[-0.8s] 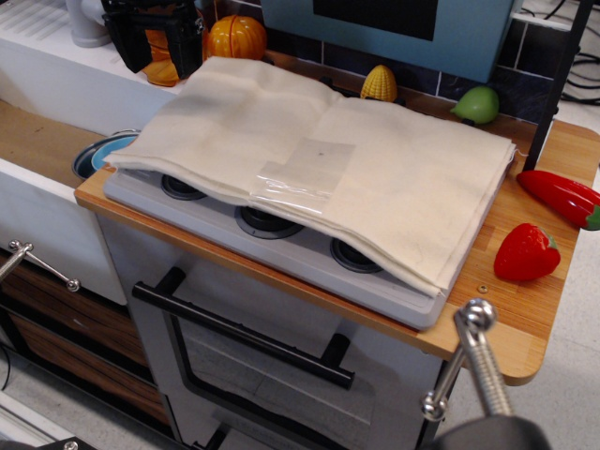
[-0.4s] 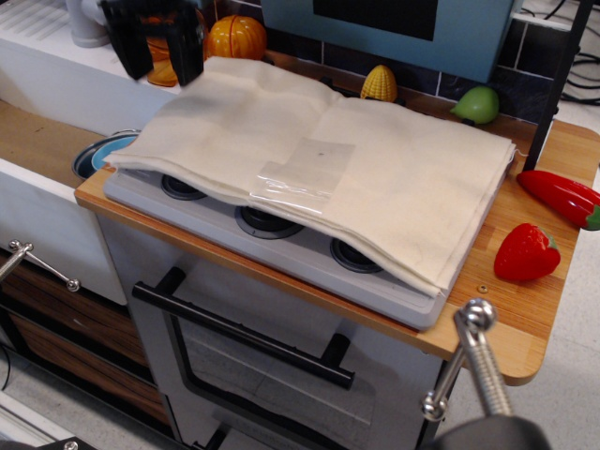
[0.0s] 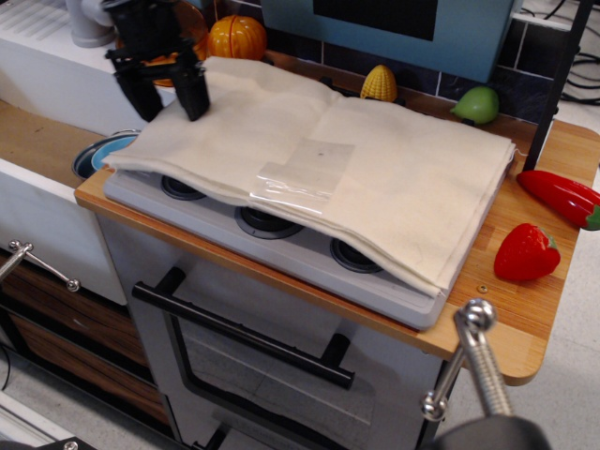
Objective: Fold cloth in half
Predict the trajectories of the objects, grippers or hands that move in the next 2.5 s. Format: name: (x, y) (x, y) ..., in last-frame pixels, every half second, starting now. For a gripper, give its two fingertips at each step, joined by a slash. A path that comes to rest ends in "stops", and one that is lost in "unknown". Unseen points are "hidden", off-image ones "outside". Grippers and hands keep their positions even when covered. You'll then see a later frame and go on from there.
cream cloth: (326, 162) (320, 161) (316, 161) (319, 161) (348, 158) (380, 176)
black robot gripper: (151, 119)/(196, 118) (147, 118)/(184, 125) (151, 117)/(177, 126) (177, 101)/(188, 107) (277, 52)/(286, 57) (318, 39)/(352, 36)

